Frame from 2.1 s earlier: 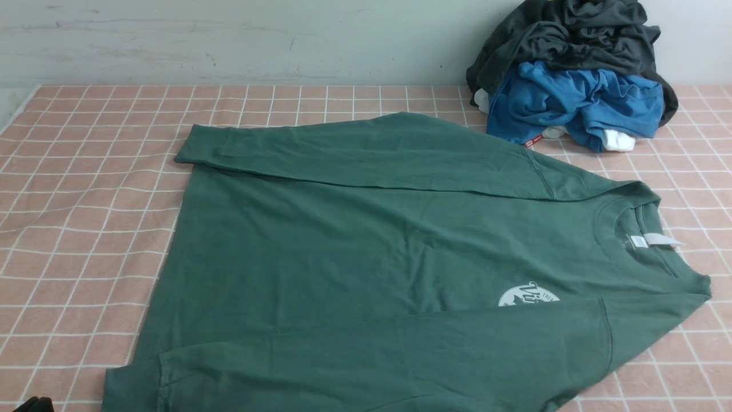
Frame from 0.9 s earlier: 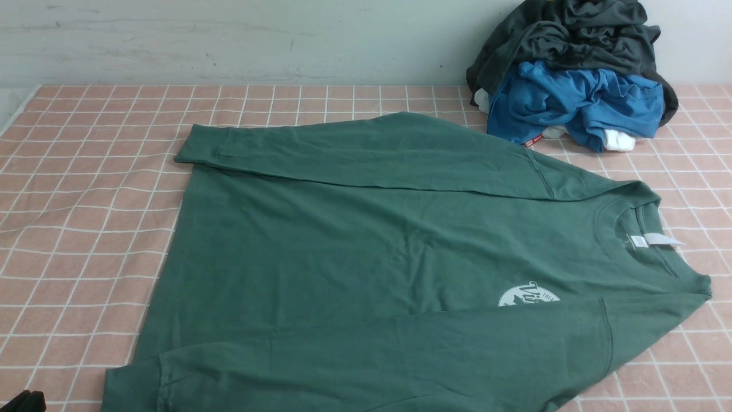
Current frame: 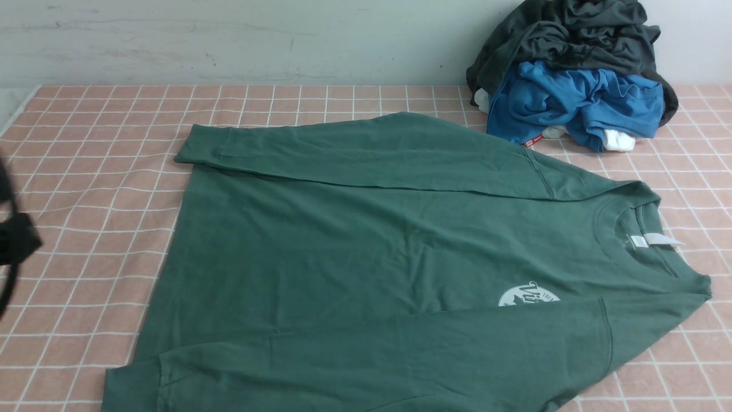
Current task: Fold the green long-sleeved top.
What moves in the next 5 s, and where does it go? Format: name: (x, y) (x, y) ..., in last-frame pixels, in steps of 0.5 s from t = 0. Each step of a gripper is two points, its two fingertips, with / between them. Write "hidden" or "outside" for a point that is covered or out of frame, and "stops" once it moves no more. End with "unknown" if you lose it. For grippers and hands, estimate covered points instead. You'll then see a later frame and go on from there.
robot's left gripper: (4, 181)/(5, 181) (121, 358)/(145, 355) (108, 387)/(143, 381) (110, 380)/(126, 376) (140, 300)/(140, 300) (181, 176)/(181, 176) (180, 129)/(203, 125) (179, 151)/(199, 146) (178, 112)/(178, 112) (155, 239)/(156, 239) (144, 240)/(177, 242)
robot's right gripper: outside (655, 342)/(655, 341) (643, 331)/(643, 331) (640, 327)/(641, 327) (640, 327)/(640, 327) (639, 325)/(640, 325) (640, 312)/(641, 312) (639, 302)/(640, 301) (638, 291)/(639, 291) (638, 287)/(638, 287) (616, 296)/(617, 295)

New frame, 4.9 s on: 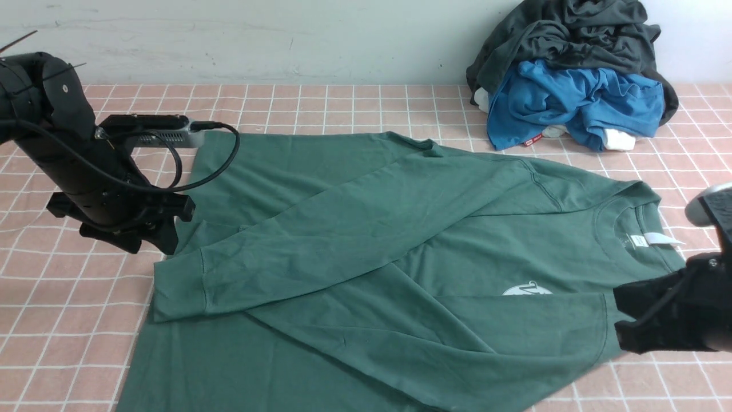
green long-sleeved top: (391, 278) (391, 278) (391, 278) (391, 278) (391, 278) (391, 278) (394, 277) (396, 276) (394, 277) (393, 275) (394, 232)
robot's left gripper: (145, 244)/(173, 245) (190, 183)/(206, 187) (117, 324)/(117, 324) (134, 307)/(134, 307) (155, 347)/(173, 363) (161, 397)/outside (139, 406)/(138, 409) (134, 387)/(134, 388) (154, 382)/(155, 383) (151, 393)/(152, 393) (128, 222)/(130, 222)
robot's right gripper: (626, 296)/(627, 296) (552, 205)/(572, 201) (545, 206)/(564, 204) (571, 188)/(572, 187) (562, 167)/(587, 162) (533, 113)/(565, 112) (499, 101)/(527, 96) (541, 139)/(557, 122) (632, 357)/(637, 312) (625, 346)/(625, 332) (617, 218)/(618, 217)

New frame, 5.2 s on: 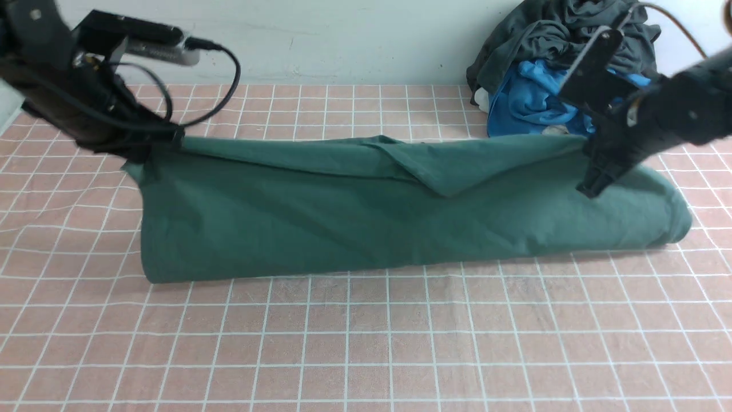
green long-sleeved top: (395, 204) (395, 200) (395, 202) (395, 202) (395, 201) (395, 198) (394, 196) (392, 196) (415, 193) (434, 191) (398, 196)
robot's left gripper: (140, 155)/(141, 155) (182, 149)/(203, 153) (187, 139)/(219, 142) (252, 153)/(260, 155) (272, 169)/(277, 169) (256, 159)/(262, 161) (197, 172)/(204, 174) (108, 210)/(117, 213) (82, 291)/(91, 295) (105, 279)/(114, 282) (120, 296)/(128, 298)
robot's right gripper: (596, 155)/(596, 154) (555, 147)/(574, 134) (457, 182)/(459, 181) (453, 119)/(457, 117) (430, 169)/(435, 167) (458, 113)/(465, 112) (581, 103)/(604, 97) (628, 207)/(671, 213) (653, 188)/(655, 188) (596, 76)/(598, 76) (313, 157)/(318, 157)

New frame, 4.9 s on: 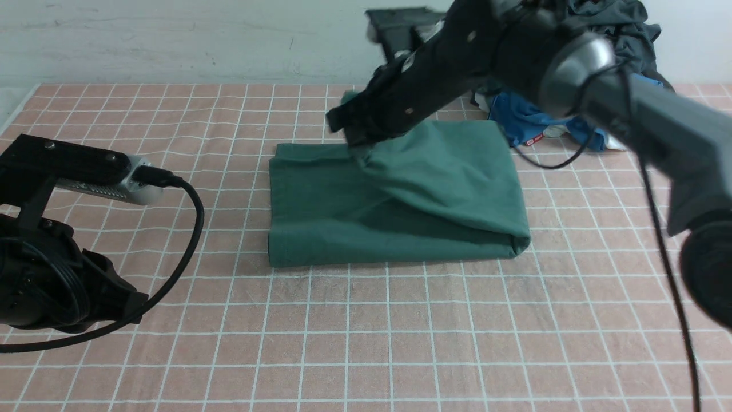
robot's left gripper: (119, 296)/(127, 298) (120, 301)/(128, 303) (128, 238)/(137, 243) (121, 300)/(129, 306) (126, 314)/(135, 321) (126, 315)/(135, 321) (127, 315)/(135, 322) (126, 315)/(135, 321) (126, 315)/(135, 321) (88, 385)/(97, 390) (30, 385)/(41, 387)
robot's right gripper: (346, 137)/(348, 137) (288, 148)/(311, 142) (266, 220)/(267, 220) outside (667, 44)/(668, 44) (654, 332)/(654, 332) (728, 394)/(728, 394) outside stops

